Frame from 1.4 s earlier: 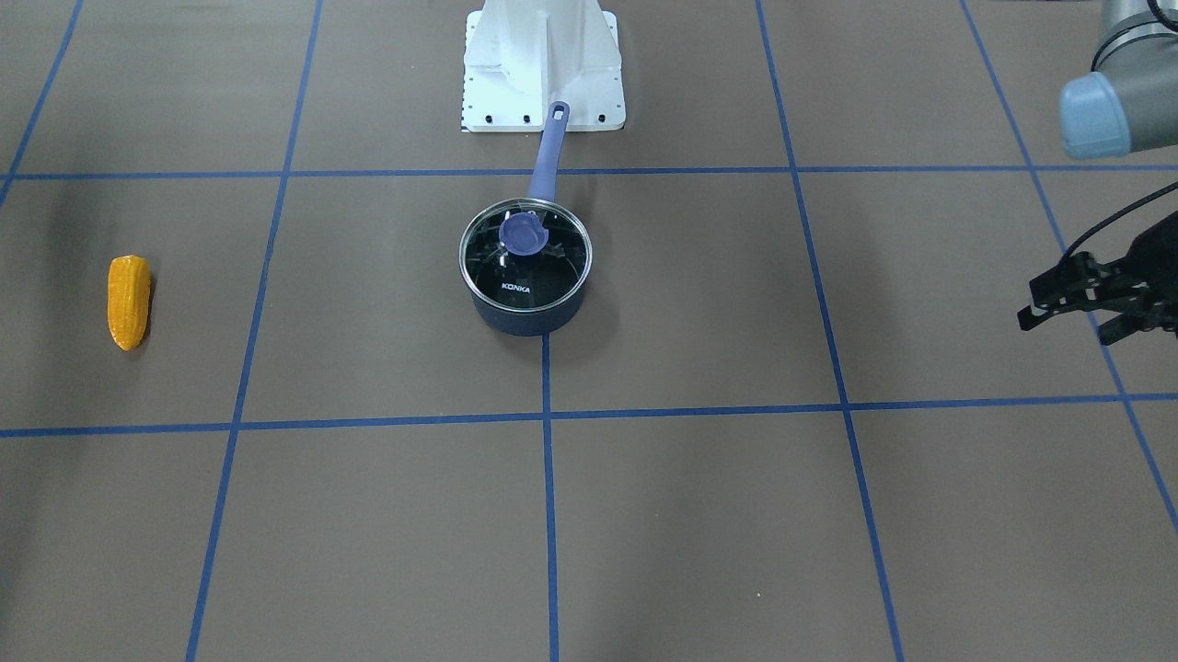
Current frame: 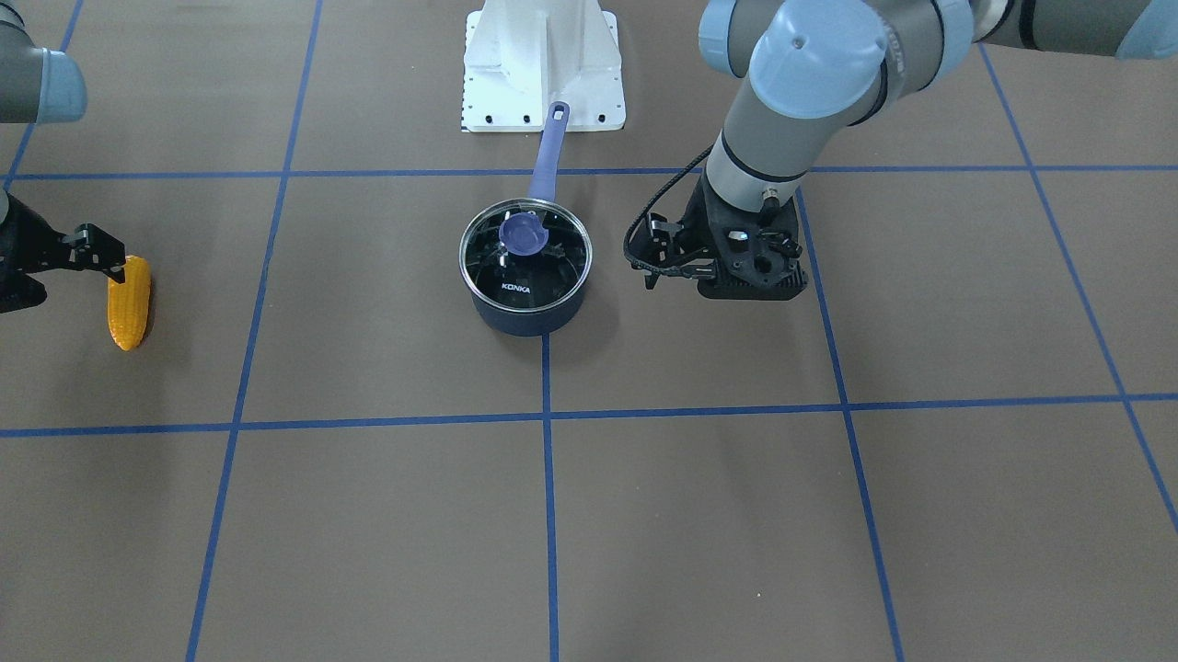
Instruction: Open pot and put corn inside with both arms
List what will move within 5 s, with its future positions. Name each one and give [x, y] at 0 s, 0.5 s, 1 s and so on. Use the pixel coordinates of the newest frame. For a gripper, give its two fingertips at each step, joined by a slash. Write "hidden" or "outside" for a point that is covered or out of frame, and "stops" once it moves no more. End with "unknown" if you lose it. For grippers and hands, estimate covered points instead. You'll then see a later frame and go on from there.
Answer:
yellow corn cob: [129, 302] [129, 302] [129, 302] [138, 305] [149, 308] [185, 313] [215, 313] [225, 313] [225, 313] [223, 314] [276, 302]
robot's left gripper: [727, 285]/[652, 283] [716, 281]/[641, 278] [719, 282]/[644, 279] [721, 283]/[647, 281] [721, 283]/[647, 281] [674, 258]/[601, 254] [595, 225]/[525, 214] [569, 237]/[500, 225] [558, 248]/[491, 236] [553, 243]/[491, 232] [544, 241]/[498, 233]
robot's right gripper: [122, 280]/[48, 295] [152, 279]/[84, 295] [159, 279]/[100, 294] [161, 286]/[123, 296] [167, 292]/[139, 300] [203, 296]/[173, 305] [242, 291]/[212, 301] stops

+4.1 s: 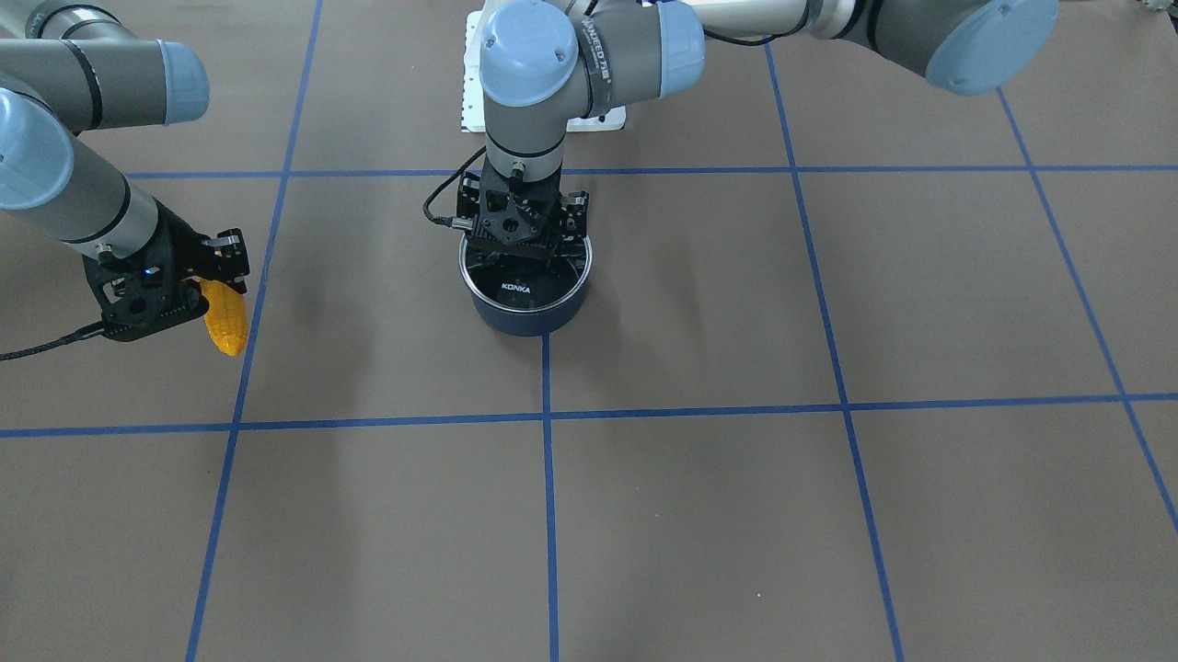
yellow corn cob: [225, 313] [223, 314] [299, 297] [385, 278] [445, 270] [472, 278] [499, 286] [515, 291] stops
glass lid with blue knob: [525, 254] [523, 254] [552, 268] [585, 283] [646, 299] [747, 315] [848, 330] [910, 336] [906, 328] stops
robot's left gripper: [557, 246]/[490, 235] [550, 242]/[494, 233] [544, 240]/[497, 231] [569, 255]/[519, 244] [685, 292]/[634, 277] [787, 322]/[735, 304] [915, 337]/[866, 318] [943, 326]/[898, 308] [942, 321]/[898, 302] [1006, 333]/[941, 309] outside/[1156, 317]
robot's right gripper: [244, 291]/[214, 301] [242, 291]/[212, 301] [261, 290]/[232, 301] [379, 262]/[352, 275] [484, 243]/[460, 258] [539, 225]/[510, 243] [538, 216]/[477, 255] [422, 247]/[348, 284] [263, 315]/[172, 336] [153, 333]/[58, 347] [47, 334]/outside

